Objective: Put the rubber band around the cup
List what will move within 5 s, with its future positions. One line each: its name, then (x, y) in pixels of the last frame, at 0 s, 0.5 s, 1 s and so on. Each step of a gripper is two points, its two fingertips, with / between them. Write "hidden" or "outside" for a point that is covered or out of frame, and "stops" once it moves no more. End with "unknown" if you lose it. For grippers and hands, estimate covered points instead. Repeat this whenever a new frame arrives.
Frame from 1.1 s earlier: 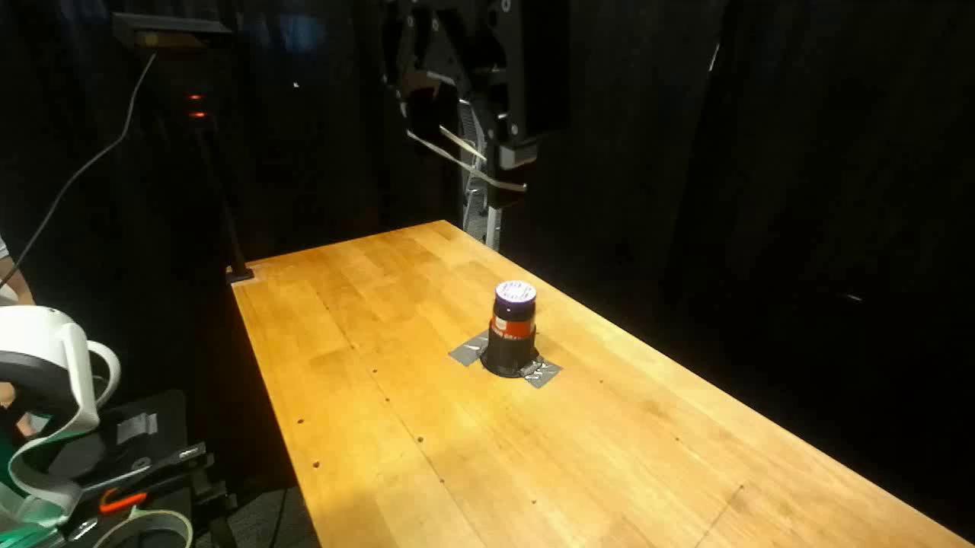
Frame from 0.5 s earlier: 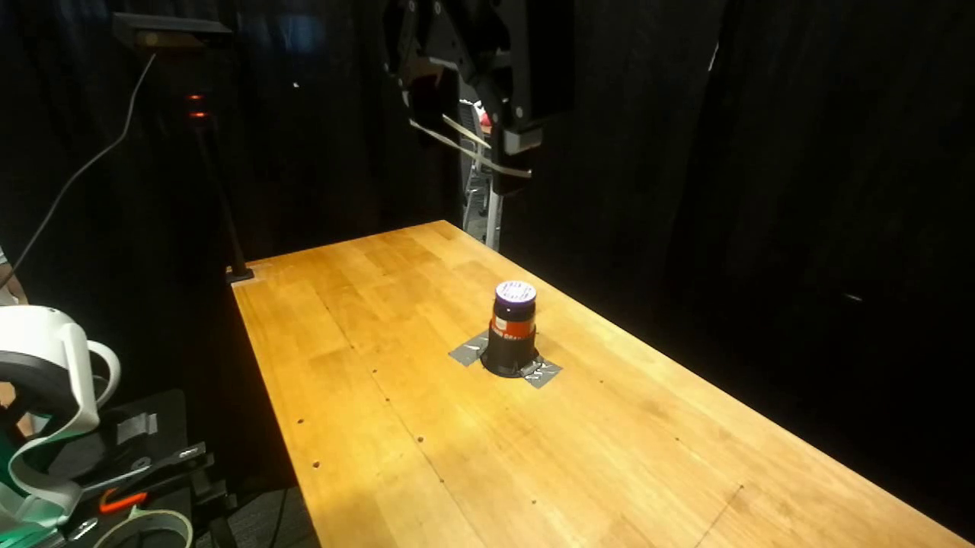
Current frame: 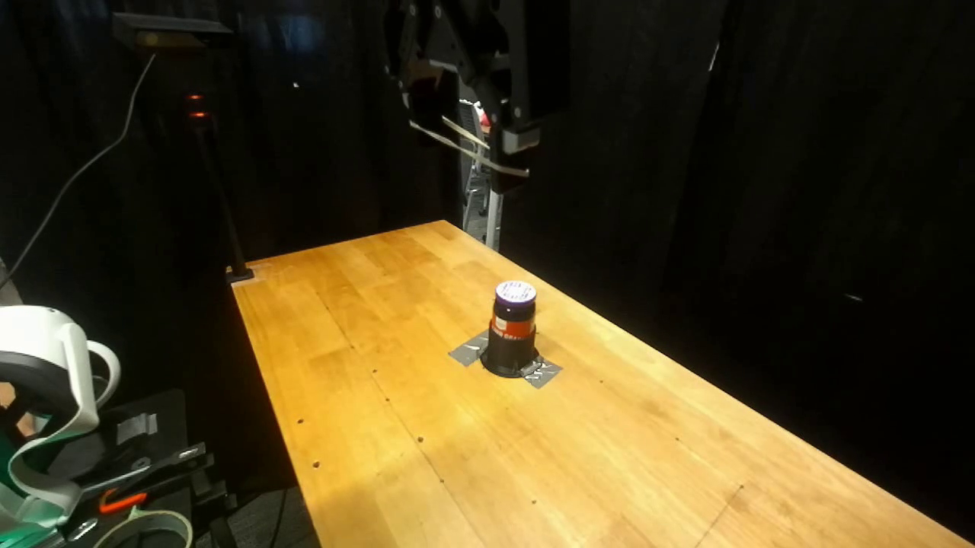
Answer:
tan rubber band: (471, 148) (496, 162) (521, 177) (530, 225) (535, 266) (536, 292) (534, 298) (519, 304) (505, 318) (504, 337) (506, 347)
gripper: (510, 192)/(435, 153) (524, 161)/(466, 146) (552, 195)/(505, 185) (554, 242)/(514, 227) (553, 285)/(517, 267) (555, 311)/(520, 290) (552, 318)/(518, 295) (532, 322)/(502, 295) (514, 339)/(484, 310) (513, 362)/(482, 330) (522, 366)/(485, 343)

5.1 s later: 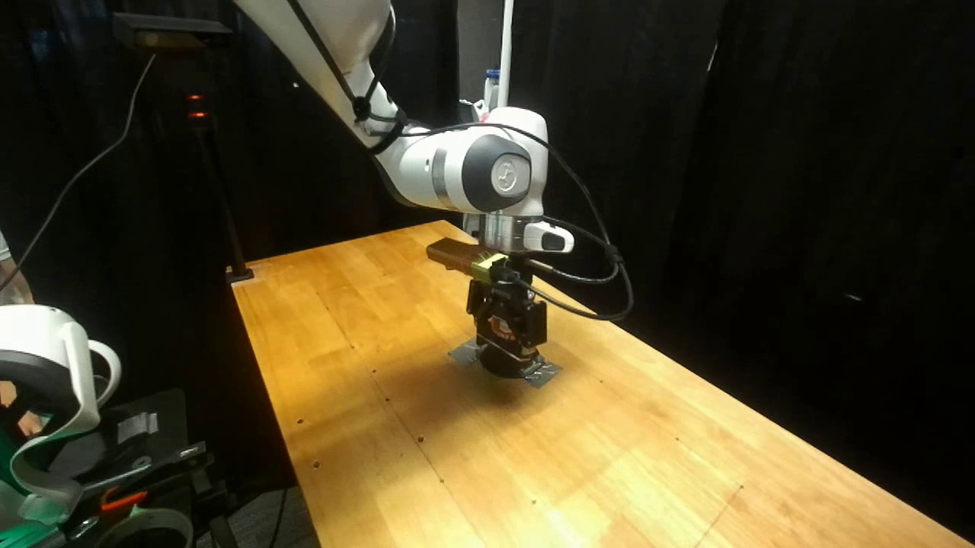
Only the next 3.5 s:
gripper: (521, 367)/(484, 345) (522, 368)/(483, 350) (527, 363)/(493, 346) (521, 348)/(509, 342) (520, 330)/(516, 328) (502, 308)/(498, 306) (518, 299)/(514, 296) (515, 306)/(510, 303)

